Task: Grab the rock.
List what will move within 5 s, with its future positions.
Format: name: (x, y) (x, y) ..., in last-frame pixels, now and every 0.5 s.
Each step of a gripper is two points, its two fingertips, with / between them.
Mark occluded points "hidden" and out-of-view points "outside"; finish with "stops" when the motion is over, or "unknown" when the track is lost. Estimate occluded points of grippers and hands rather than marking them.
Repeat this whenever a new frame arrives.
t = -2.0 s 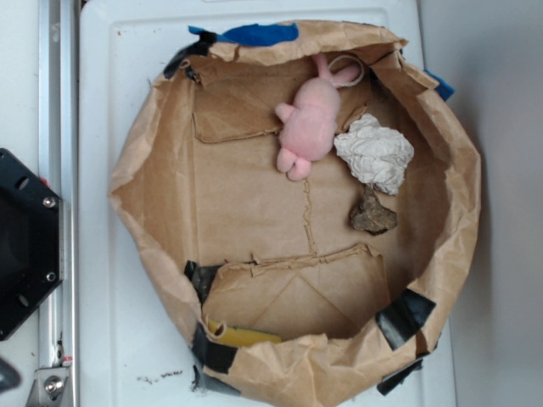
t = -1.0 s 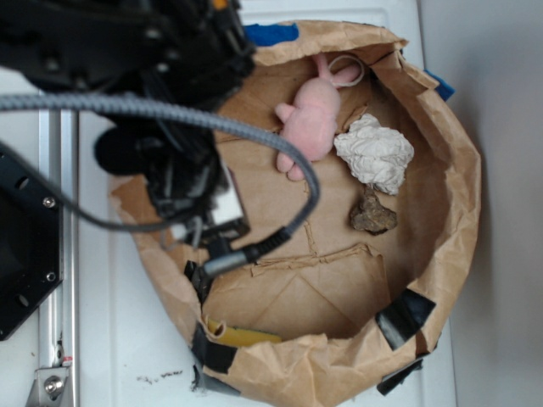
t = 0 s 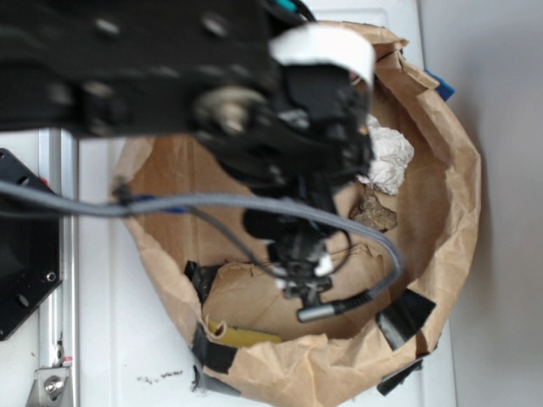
robot's right gripper: (286, 178)/(306, 273) (316, 206)/(319, 294) (320, 195)/(326, 281) (324, 183)/(352, 265) (326, 190)/(358, 269) (327, 214)/(371, 285) (327, 214)/(371, 286) (325, 224)/(368, 294) (318, 231)/(358, 296) (328, 216)/(369, 279) (332, 195)/(377, 254)

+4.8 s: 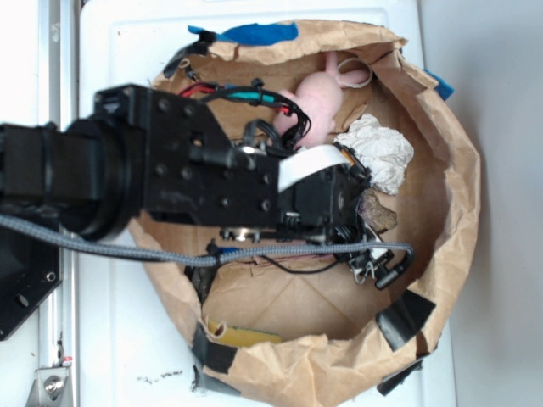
crumpled white paper: (375, 153) (381, 151) (386, 150) (381, 147) stops
robot's right gripper: (328, 200)/(372, 260) (350, 194)/(395, 253) (370, 211)/(410, 274) (373, 222)/(403, 269) (357, 233)/(384, 280) (319, 257)/(332, 285) (324, 208)/(339, 235) (323, 205)/(353, 264) (327, 204)/(362, 285) (320, 217)/(349, 295) (319, 217)/(347, 292)

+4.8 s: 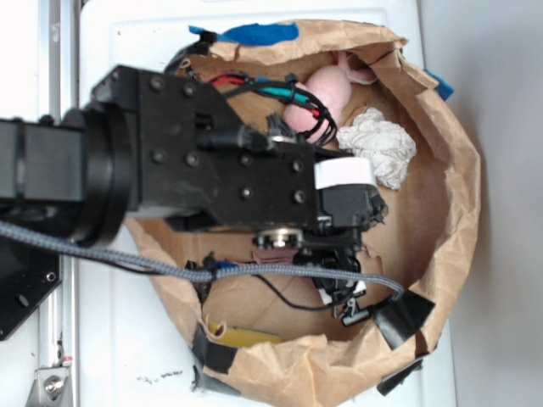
crumpled white paper: (378, 147) (378, 147) (378, 147) (378, 146) (379, 145) (379, 145) (379, 145) (381, 143) (382, 139) (383, 134) (385, 133)
robot's right gripper: (316, 214)/(345, 290) (322, 217)/(350, 291) (329, 213)/(356, 285) (332, 196)/(363, 265) (338, 184)/(373, 250) (344, 194)/(378, 261) (353, 200)/(384, 270) (356, 189)/(390, 259) (358, 187)/(391, 254) (360, 178)/(396, 243) (365, 176)/(395, 225)

